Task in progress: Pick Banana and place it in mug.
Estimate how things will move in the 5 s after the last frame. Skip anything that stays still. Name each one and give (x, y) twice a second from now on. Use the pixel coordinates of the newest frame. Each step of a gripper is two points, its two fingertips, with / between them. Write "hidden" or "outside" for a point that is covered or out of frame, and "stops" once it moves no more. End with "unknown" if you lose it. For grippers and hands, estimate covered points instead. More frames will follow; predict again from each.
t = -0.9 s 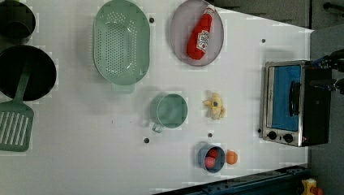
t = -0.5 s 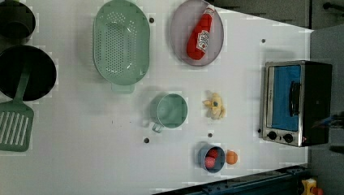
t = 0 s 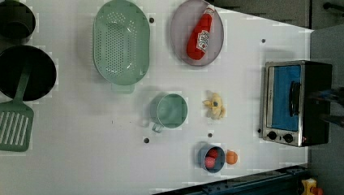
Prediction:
peeled toy banana: (216, 106) (216, 106) (216, 106) (216, 107) (221, 109) (230, 111) (271, 106) (250, 119) (207, 120) (188, 114) (179, 113)
robot gripper: (309, 96)/(320, 117) (250, 109)/(266, 118) (225, 107)/(240, 111) (213, 107)/(220, 108) (217, 109)/(222, 109) (226, 111)/(231, 111) (266, 105)/(269, 106) (244, 117)/(248, 120) (203, 118)/(206, 122) (185, 112)/(188, 116) (178, 110)/(184, 115)

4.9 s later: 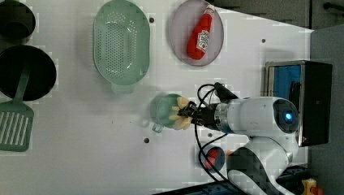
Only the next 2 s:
peeled toy banana: (181, 113) (174, 111) (169, 109) stops
robot gripper: (178, 112)/(182, 115) (179, 106)/(192, 117) (207, 97)/(224, 115) (285, 91)/(297, 116) (334, 93)/(340, 122)

